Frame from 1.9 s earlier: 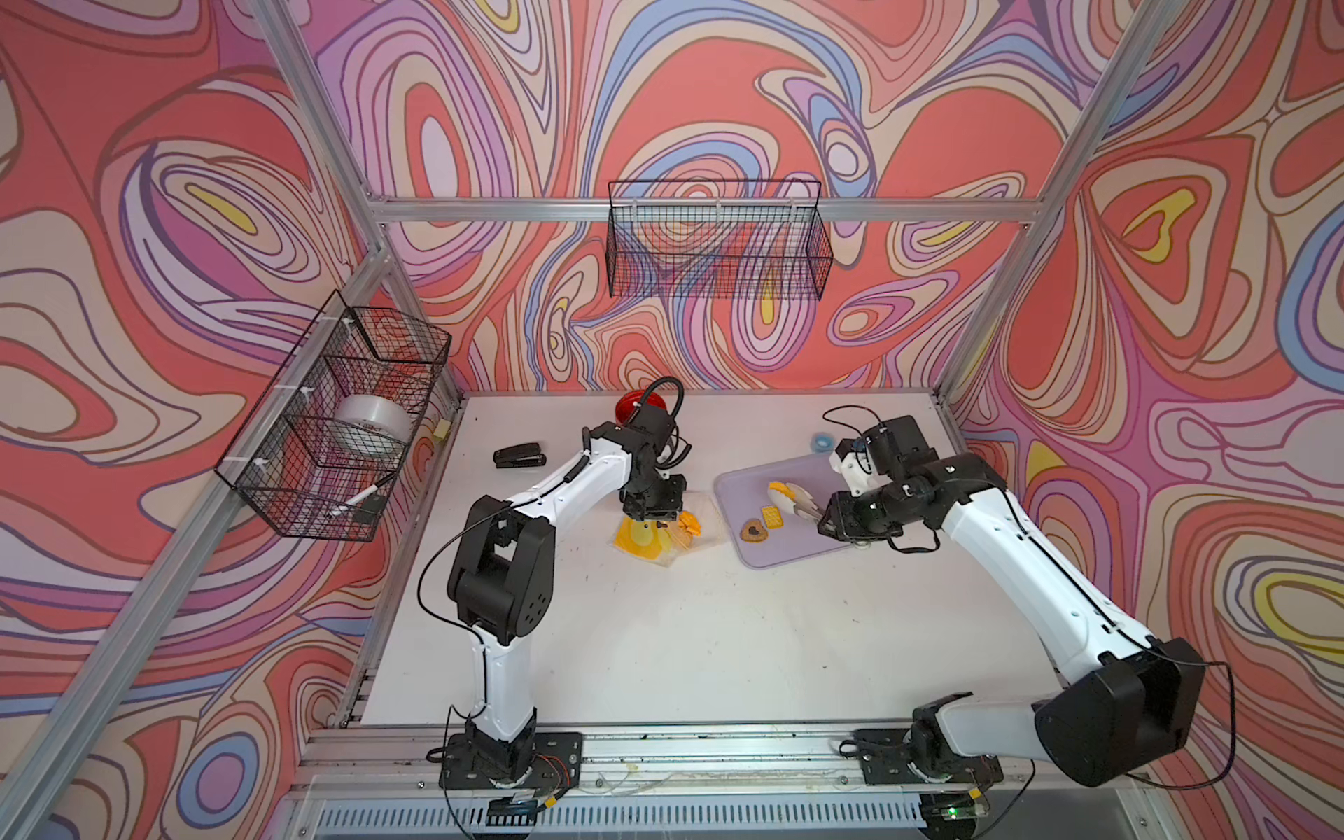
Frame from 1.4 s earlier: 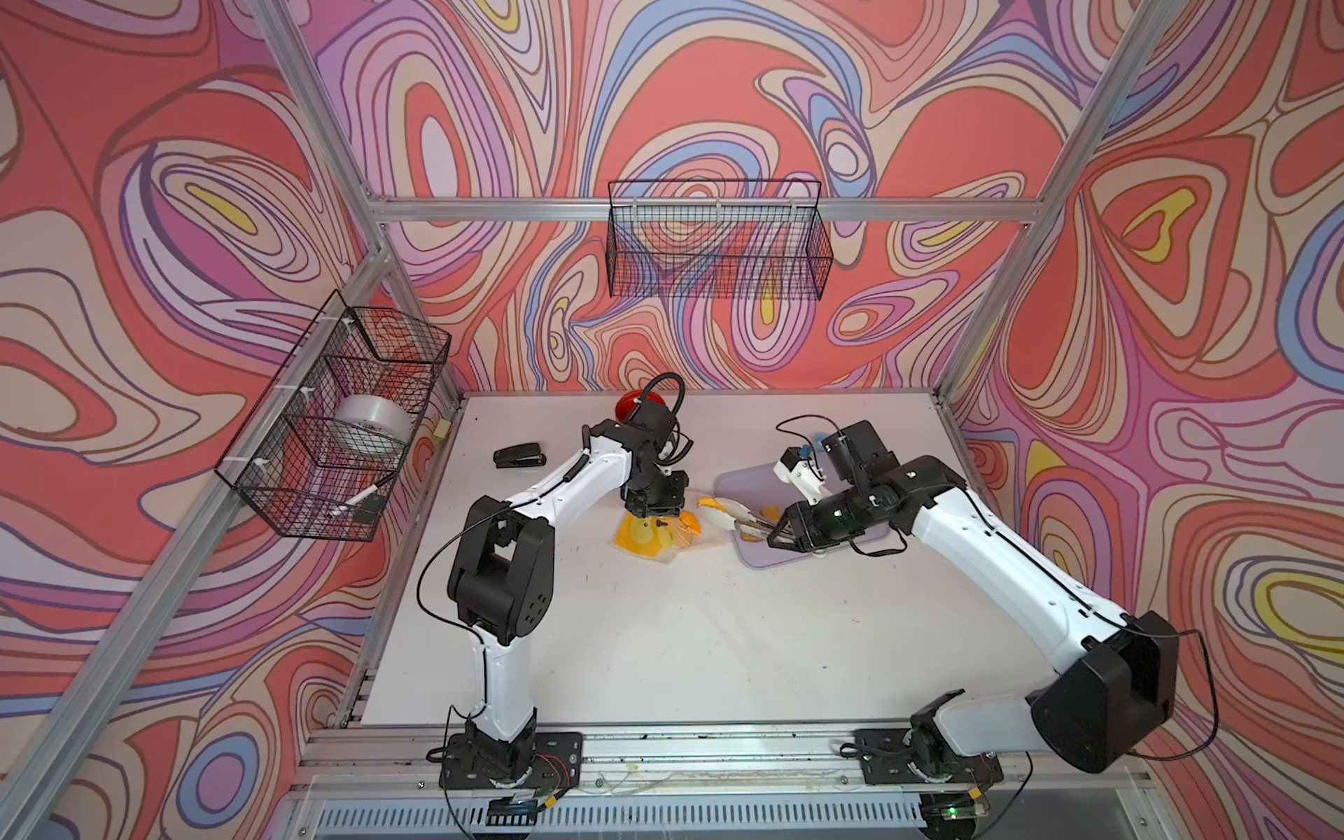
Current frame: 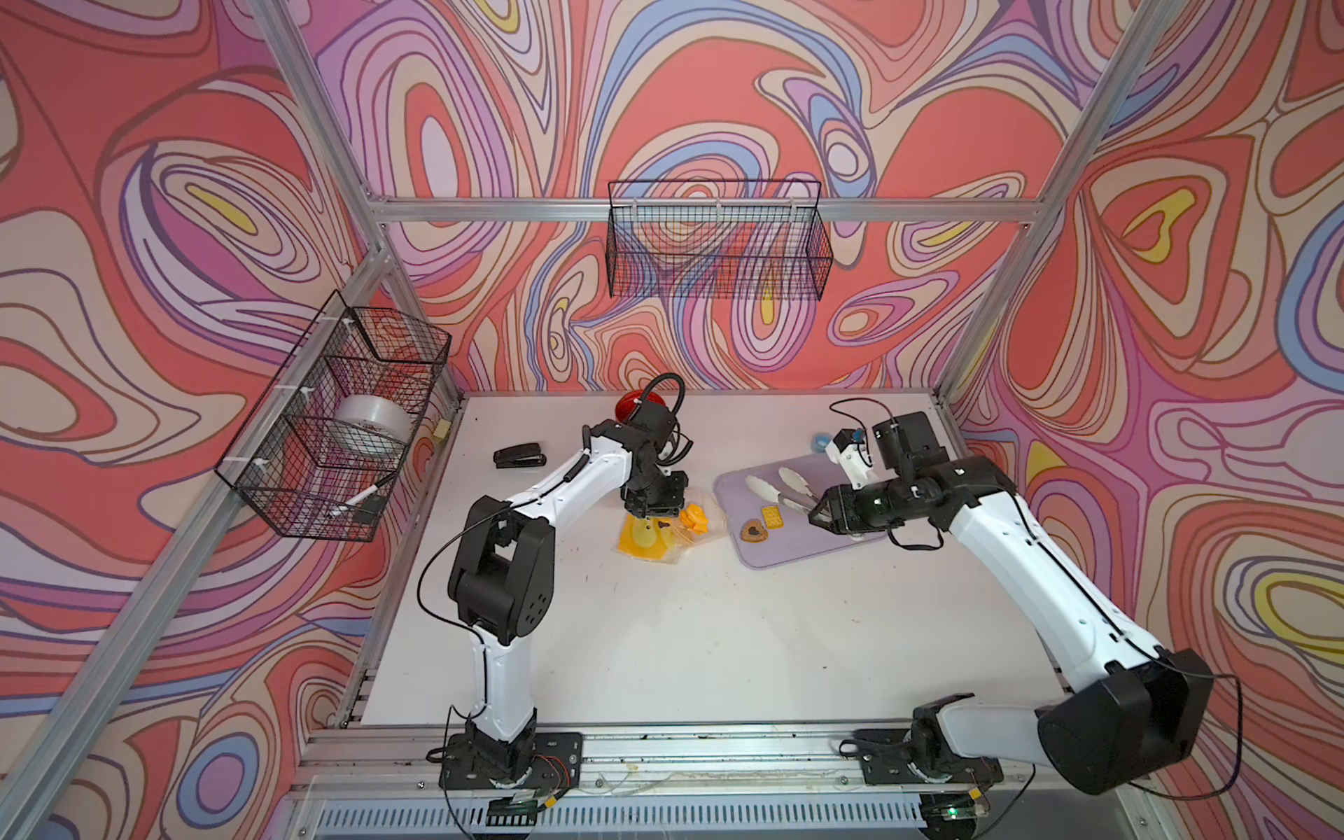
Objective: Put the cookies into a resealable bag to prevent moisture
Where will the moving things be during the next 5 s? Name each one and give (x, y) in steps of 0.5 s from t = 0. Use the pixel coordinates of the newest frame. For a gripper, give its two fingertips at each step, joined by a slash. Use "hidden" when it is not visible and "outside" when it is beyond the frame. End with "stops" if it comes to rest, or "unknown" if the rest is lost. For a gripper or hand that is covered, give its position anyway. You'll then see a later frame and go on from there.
metal tongs with white tips: (811, 506) (806, 519) (818, 520) (826, 518) (810, 515) (765, 520) (752, 522) (780, 522) (799, 537) stops
yellow cookie: (771, 514) (771, 514) (780, 513) (788, 509) (769, 500) (719, 507) (699, 519) stops
robot's right gripper: (810, 519)/(829, 518) (801, 533)/(821, 533) (813, 535)/(833, 534) (817, 543)/(832, 542) (810, 520)/(824, 519) (752, 540)/(763, 537) (741, 537)/(757, 534) (792, 521)/(809, 517) (797, 554)/(816, 550) (805, 560)/(825, 555) (800, 565)/(816, 562)

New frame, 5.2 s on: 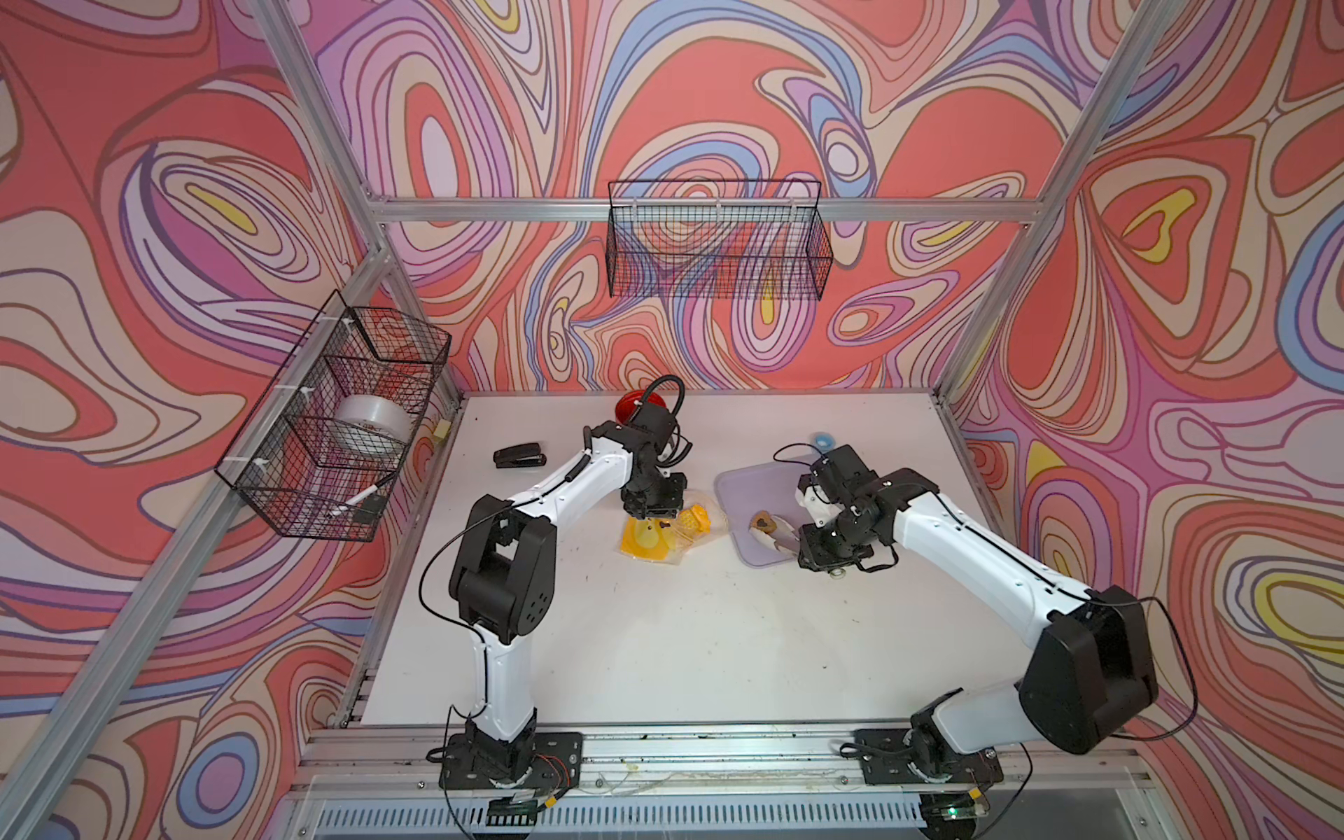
metal tongs with white tips: (804, 544) (792, 535) (761, 532) (751, 524) (796, 515) (820, 536) (824, 564) stops
brown heart-shaped cookie: (764, 521) (747, 509) (708, 511) (689, 525) stops
robot's right gripper: (802, 563)/(818, 560) (803, 548)/(818, 544) (769, 548)/(781, 544) (752, 539)/(768, 537) (789, 521)/(806, 518) (818, 555)/(837, 556) (817, 594)/(844, 598) (800, 563)/(843, 567) (720, 526)/(751, 524) (701, 519)/(720, 518) (707, 496)/(707, 497)

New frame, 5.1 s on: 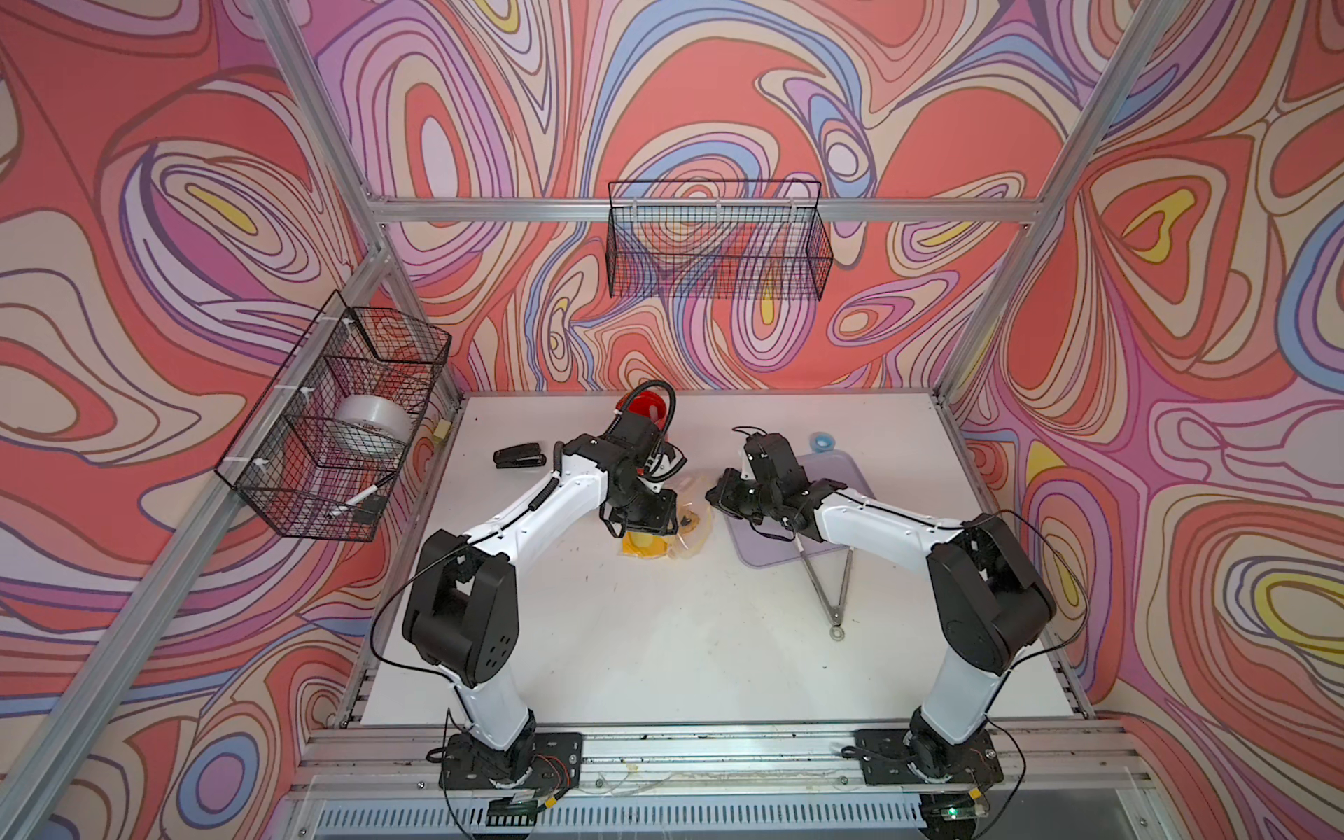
clear resealable bag: (666, 523) (676, 511) (682, 507) (691, 513) (686, 539) stops
orange cookie: (662, 535) (667, 504) (669, 504) (677, 518) (678, 547) (677, 556) (674, 557) (675, 562) (684, 568) stops
yellow cookie: (682, 519) (684, 511) (685, 508) (690, 519) (693, 551) (695, 560) (693, 562) (694, 561) (705, 564) stops
brown heart-shaped cookie: (687, 521) (689, 515) (690, 513) (696, 516) (694, 539) (688, 548) (684, 550) (685, 553) stops
robot's left gripper: (661, 528)/(677, 531) (664, 553)/(688, 570) (668, 528)/(694, 551) (674, 521)/(675, 521) (672, 507)/(672, 508) (671, 527)/(671, 528) (670, 527)/(670, 527) (653, 523)/(656, 529) stops
robot's right gripper: (707, 495)/(707, 495) (709, 490)/(709, 491) (709, 491)/(710, 491) (719, 478)/(728, 481) (761, 503)/(781, 476) (741, 564)/(746, 525) (714, 560)/(716, 541) (721, 523)/(721, 523) (724, 525)/(724, 521) (727, 524)/(728, 523) (706, 523)/(706, 523)

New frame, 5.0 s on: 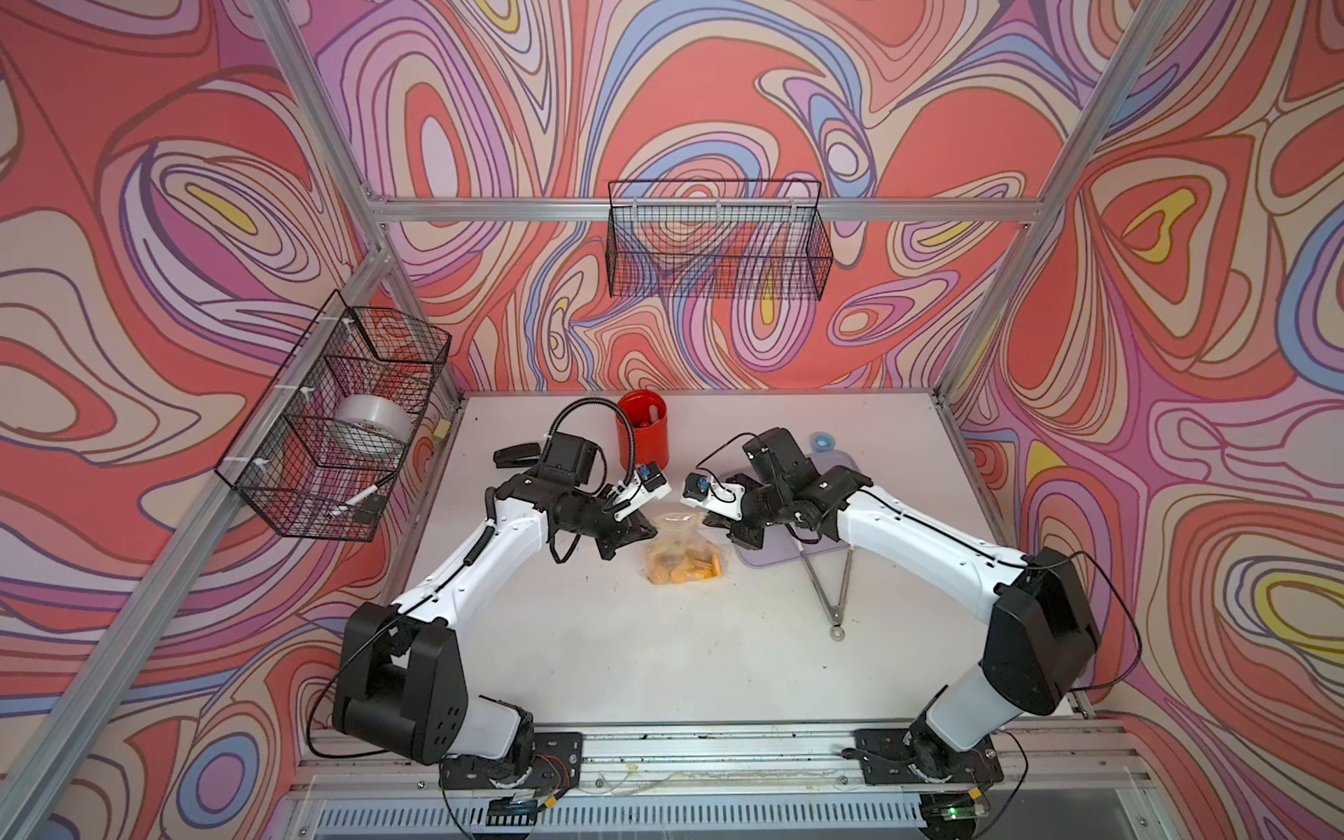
robot's left gripper: (655, 534)/(655, 534) (644, 537)/(657, 552) (652, 536)/(653, 536) (654, 533)/(654, 533) (656, 535)/(656, 535) (658, 536)/(658, 536) (658, 535)/(658, 535) (650, 511)/(673, 543) (677, 503)/(691, 526) (679, 506)/(688, 520) (674, 510)/(674, 510)
robot's right gripper: (705, 523)/(705, 522) (702, 519)/(702, 519) (699, 523)/(702, 511) (690, 513)/(690, 512) (675, 509)/(675, 509) (664, 506)/(664, 505) (691, 509)/(695, 495) (710, 507)/(710, 507) stops

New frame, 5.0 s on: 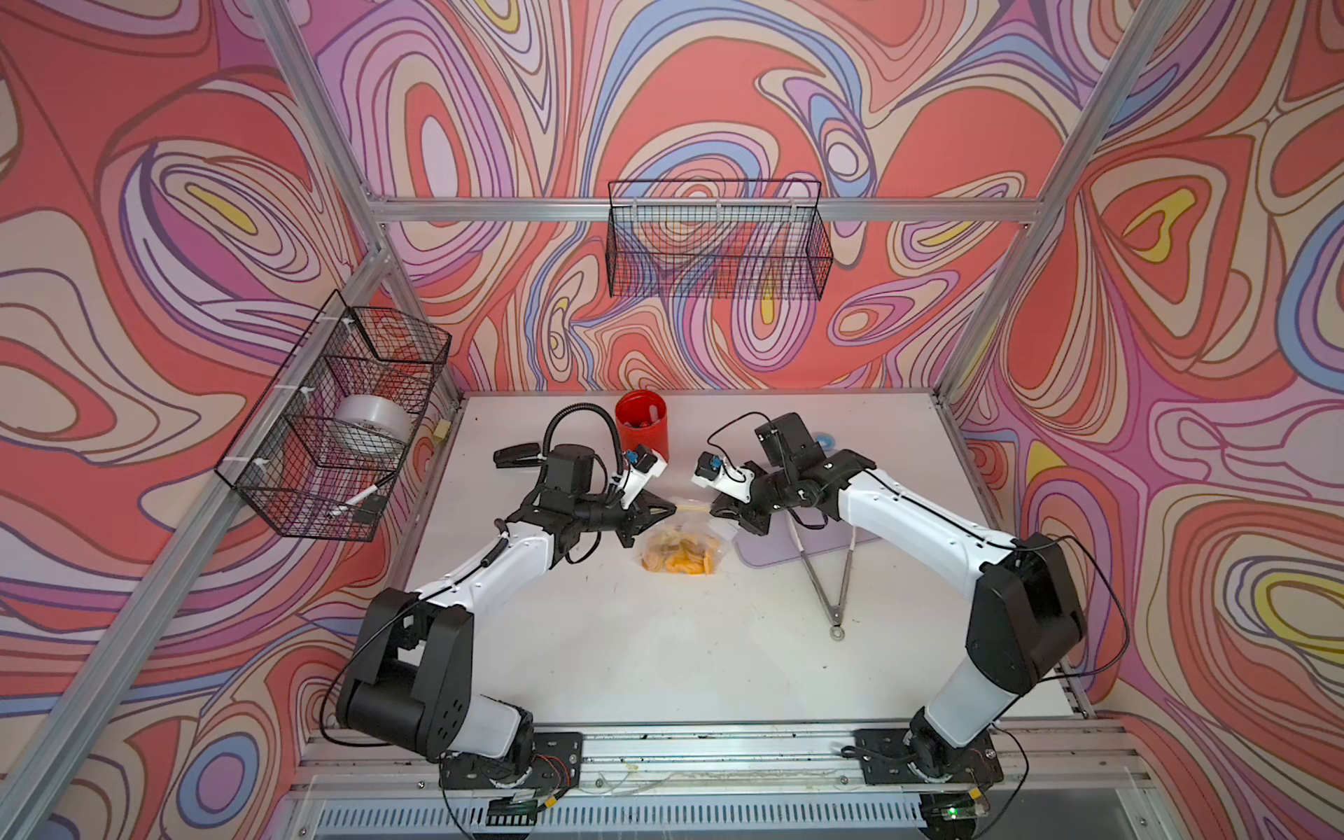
clear resealable bag: (685, 535) (685, 535) (685, 535) (686, 535) (682, 534) (676, 551) (672, 573) stops
orange cookie: (682, 563) (682, 563) (682, 563) (682, 563) (679, 558) (678, 579) (677, 607) (676, 629) stops
yellow cookie: (697, 563) (696, 563) (695, 563) (695, 563) (693, 559) (694, 579) (694, 604) (695, 623) stops
brown heart-shaped cookie: (687, 552) (687, 552) (687, 552) (687, 552) (685, 549) (685, 567) (685, 592) (684, 610) stops
robot's left gripper: (674, 510)/(674, 510) (667, 509)/(667, 509) (655, 510)/(659, 515) (662, 510)/(662, 510) (661, 508)/(661, 508) (654, 562)/(654, 562) (636, 594)/(636, 595) (633, 534)/(637, 537) (577, 450)/(627, 467) (526, 524)/(577, 526) (521, 514)/(572, 511)
robot's right gripper: (713, 513)/(714, 509) (725, 515)/(727, 508) (733, 513)/(733, 513) (733, 515)/(733, 515) (731, 511)/(731, 511) (729, 564)/(729, 564) (715, 599)/(715, 599) (699, 536)/(700, 534) (724, 478)/(760, 444) (865, 506)/(920, 512) (857, 494)/(907, 502)

